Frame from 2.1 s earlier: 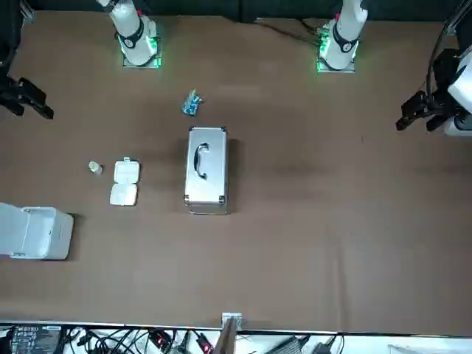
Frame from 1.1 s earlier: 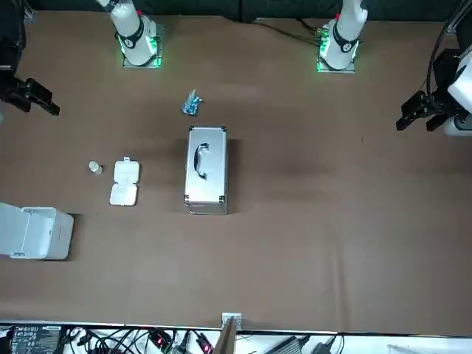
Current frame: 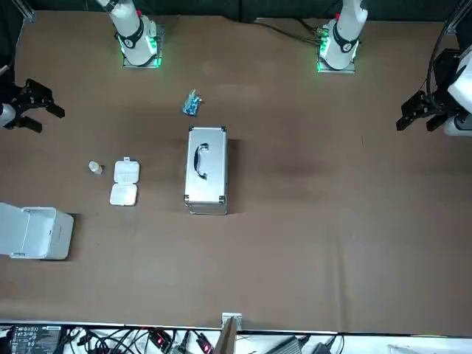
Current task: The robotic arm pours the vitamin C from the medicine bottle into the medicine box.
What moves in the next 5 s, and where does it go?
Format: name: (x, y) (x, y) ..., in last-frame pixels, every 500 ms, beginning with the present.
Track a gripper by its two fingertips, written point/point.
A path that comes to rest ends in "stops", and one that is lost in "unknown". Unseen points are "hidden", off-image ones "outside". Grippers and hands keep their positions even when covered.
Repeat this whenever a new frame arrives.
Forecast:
left gripper: (63, 114)/(41, 129) (63, 125)/(44, 146) (68, 128)/(52, 152) (73, 129)/(60, 154) (80, 133)/(71, 157) (86, 139)/(77, 163) (88, 147)/(80, 171) (90, 152)/(81, 176) (92, 154)/(82, 177) (93, 154)/(84, 177) (96, 155)/(87, 178)

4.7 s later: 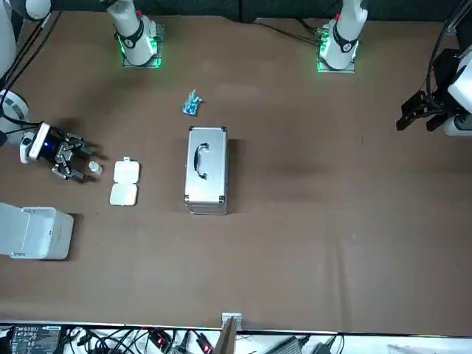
left gripper: (94, 154)/(85, 178) (97, 155)/(88, 178) (100, 156)/(92, 178) (102, 157)/(93, 177) (103, 158)/(94, 176) (105, 159)/(97, 176) (104, 160)/(98, 176) (103, 162)/(98, 176) (102, 163)/(98, 176) (97, 166)/(93, 178) (92, 169)/(89, 180)

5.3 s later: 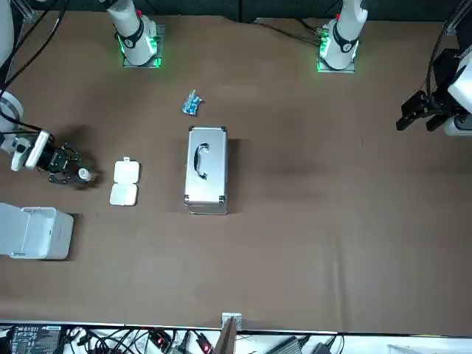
small white medicine bottle: (86, 175) (92, 183) (94, 190) (94, 188) (93, 191) (94, 194) hidden hidden hidden hidden hidden
left gripper: (89, 170)/(86, 181) (94, 177)/(91, 190) (97, 184)/(92, 196) (97, 182)/(92, 195) (96, 184)/(90, 197) (100, 186)/(93, 198) (107, 185)/(101, 196) (113, 183)/(106, 195) (119, 183)/(111, 193) (123, 183)/(114, 192) (126, 184)/(116, 191)

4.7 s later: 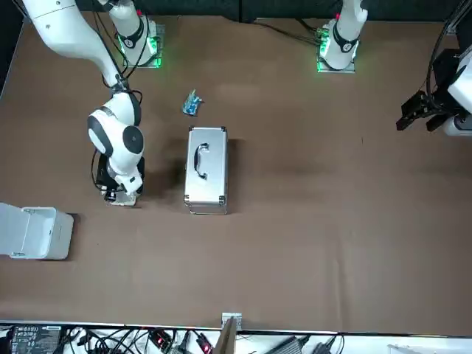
left gripper: (125, 184)/(115, 192) (127, 184)/(117, 191) (128, 185)/(117, 191) (128, 186)/(117, 192) (128, 187)/(117, 192) (128, 187)/(117, 192) (125, 184)/(115, 194) (117, 180)/(110, 192) (108, 178)/(102, 191) (101, 176)/(96, 190) (98, 171)/(93, 186)

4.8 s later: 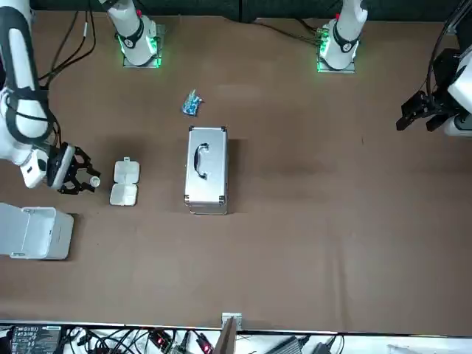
small white medicine bottle: (94, 181) (94, 174) (93, 167) (93, 167) (92, 170) stops
left gripper: (99, 175)/(94, 190) (98, 168)/(92, 182) (97, 162)/(90, 174) (97, 162)/(90, 174) (98, 165)/(89, 177) (98, 168)/(90, 179) (99, 167)/(88, 181) (96, 164)/(83, 184) (89, 159)/(76, 181) (80, 151)/(68, 174) (81, 144)/(68, 166)

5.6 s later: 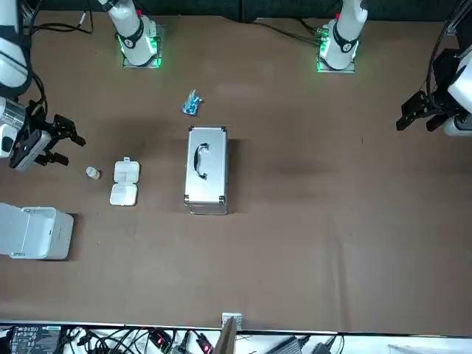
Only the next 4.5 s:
left gripper: (85, 143)/(67, 162) (87, 136)/(65, 150) (87, 128)/(62, 137) (82, 116)/(55, 121) (77, 114)/(49, 116) (72, 116)/(43, 117) (67, 118)/(37, 118) (64, 116)/(35, 116) (59, 118)/(29, 117) (58, 121)/(28, 120)

